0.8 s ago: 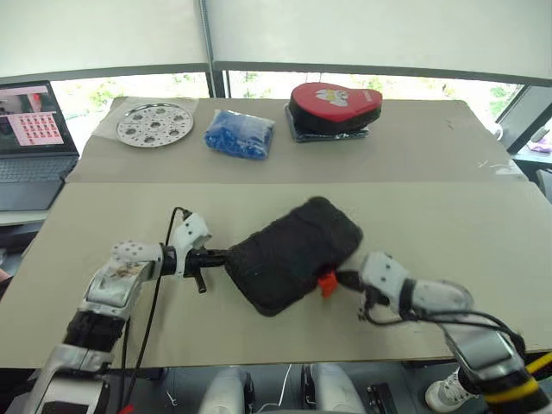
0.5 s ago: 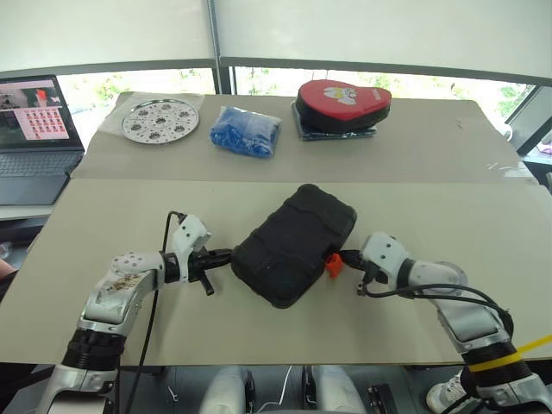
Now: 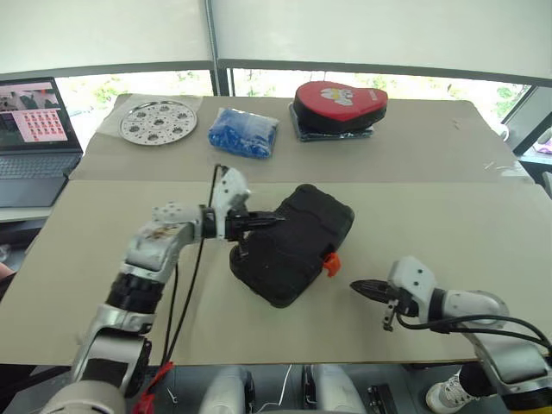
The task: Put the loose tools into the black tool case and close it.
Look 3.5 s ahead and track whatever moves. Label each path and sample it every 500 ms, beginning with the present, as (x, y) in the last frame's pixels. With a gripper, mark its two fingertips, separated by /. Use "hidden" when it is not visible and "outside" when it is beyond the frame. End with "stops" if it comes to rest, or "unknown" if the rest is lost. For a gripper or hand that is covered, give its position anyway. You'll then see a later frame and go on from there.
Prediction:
left gripper: (285, 217)/(285, 220) (291, 222)/(291, 225) (292, 225)/(292, 227) (294, 229)/(294, 231) (296, 232)/(296, 234) (294, 233)/(294, 235) stops
right gripper: (350, 285)/(351, 283) (337, 279)/(337, 277) (329, 274)/(330, 271) (332, 277)/(333, 274) (332, 277)/(333, 275) (326, 272)/(326, 269) (325, 269)/(325, 266) (323, 266)/(324, 263)

